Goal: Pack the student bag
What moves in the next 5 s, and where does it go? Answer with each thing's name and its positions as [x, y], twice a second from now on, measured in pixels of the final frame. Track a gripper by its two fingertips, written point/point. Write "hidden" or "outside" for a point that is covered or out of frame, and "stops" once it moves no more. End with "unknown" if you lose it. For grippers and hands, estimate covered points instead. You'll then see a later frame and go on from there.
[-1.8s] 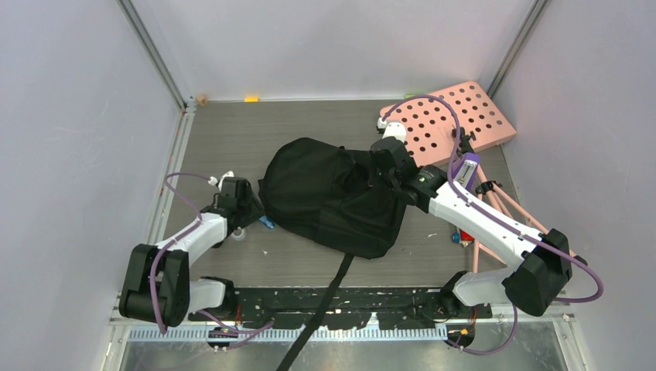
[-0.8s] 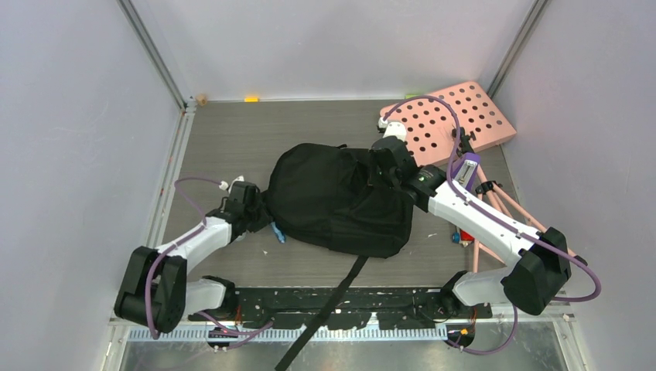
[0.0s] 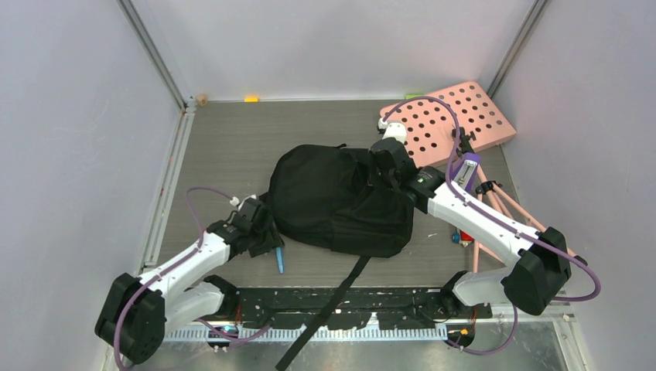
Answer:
small blue pen: [279, 259] [280, 260] [286, 254] [320, 222] [345, 200] hidden hidden hidden hidden hidden hidden
robot's left gripper: [268, 250]/[282, 244] [270, 258]/[283, 254] [278, 258]/[282, 257] [317, 216]/[320, 216] [354, 195]/[356, 195] [361, 181]/[363, 181] [375, 185]/[377, 185] [358, 181]/[372, 184] [283, 166]/[310, 168] [229, 230]/[251, 217] [234, 229]/[249, 220]

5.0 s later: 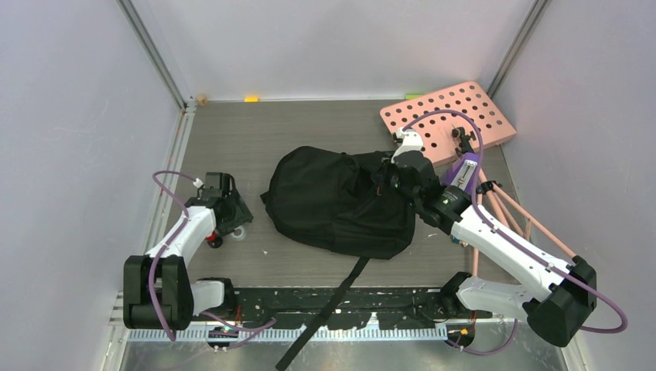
clear tape roll: [238, 233] [238, 229] [239, 224] [251, 212] [299, 190] [336, 192] [360, 193] hidden hidden hidden hidden
robot's left gripper: [234, 229]/[249, 220] [238, 229]/[247, 223] [242, 224]/[245, 222] [246, 210]/[249, 208] [314, 184]/[317, 183] [354, 192]/[356, 192] [378, 195]/[381, 195] [366, 193]/[382, 195] [325, 179]/[348, 185] [234, 195]/[263, 185] [196, 231]/[222, 211]

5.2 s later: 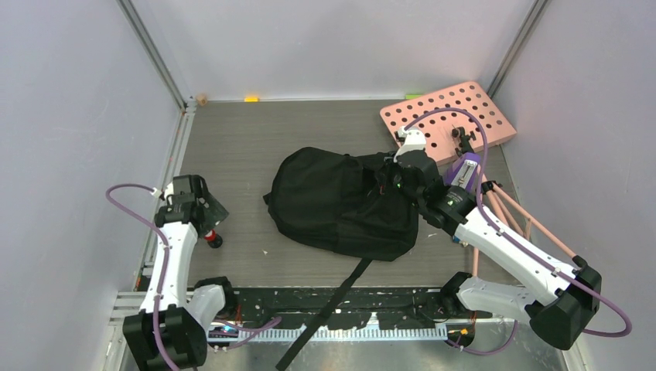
small red and black bottle: [212, 238] [213, 238] [218, 233] [246, 217] [311, 192] [363, 193] hidden [361, 196] [362, 194] [365, 192] [368, 190]
robot's left gripper: [196, 241]/[220, 219] [206, 240]/[218, 227] [208, 235]/[216, 226] [223, 210]/[232, 202] [309, 188]/[318, 187] [363, 189]/[370, 189] [366, 192]/[378, 192] [343, 182]/[360, 184] [357, 196]/[358, 196] [367, 200]/[369, 200] [344, 180]/[366, 183]

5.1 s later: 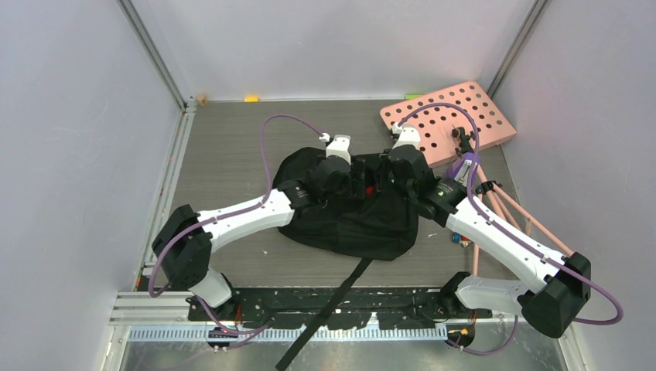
robot's left gripper: [343, 179]/[367, 182] [335, 175]/[360, 179] [314, 163]/[333, 165] [323, 181]/[346, 185] [339, 184]/[366, 189] [342, 182]/[349, 182] [344, 179]/[344, 179] stops
robot's right gripper: [377, 173]/[377, 173] [377, 173]/[377, 173] [374, 175]/[374, 175] [365, 183]/[365, 183] [371, 188]/[371, 188] [372, 188]/[372, 188] [359, 191]/[359, 191] [347, 189]/[351, 189] [358, 177]/[373, 177] [348, 186]/[358, 184] [349, 181]/[350, 181]

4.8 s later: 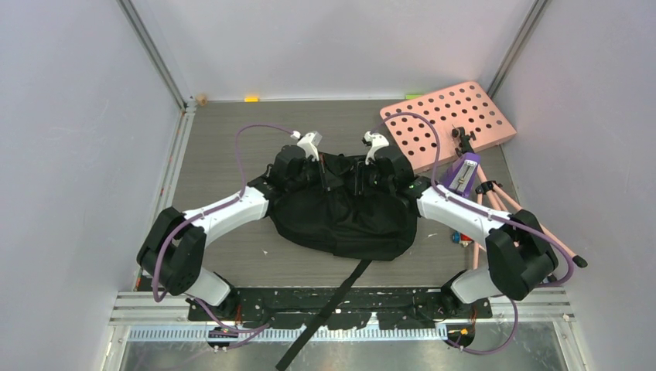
robot's left gripper: [342, 182]/[343, 182] [331, 180]/[347, 179] [335, 156]/[353, 157] [340, 157]/[355, 158] [346, 160]/[357, 161] [352, 167]/[355, 167] [352, 163]/[353, 163] [349, 158]/[350, 158] [346, 156]/[347, 156] [339, 154]/[340, 154] [339, 155]/[340, 155]
robot's right gripper: [347, 184]/[355, 182] [350, 180]/[350, 180] [351, 181]/[351, 181] [352, 182]/[352, 182] [352, 183]/[352, 183] [352, 184]/[352, 184] [353, 185]/[353, 185] [352, 194]/[352, 194] [352, 203]/[352, 203] [348, 217]/[348, 217] [348, 232]/[348, 232]

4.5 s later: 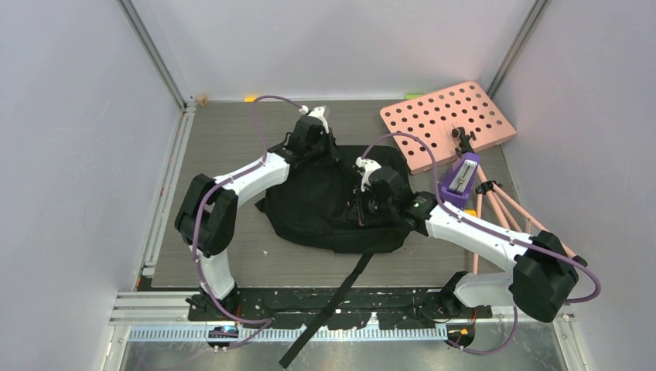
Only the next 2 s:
robot's left gripper: [339, 154]/[340, 154] [339, 155]/[340, 155] [338, 157]/[339, 157] [307, 142]/[332, 140] [242, 157]/[269, 147]
robot's right gripper: [348, 217]/[348, 217] [347, 233]/[347, 233] [347, 235]/[347, 235] [332, 240]/[354, 230] [379, 174]/[405, 178]

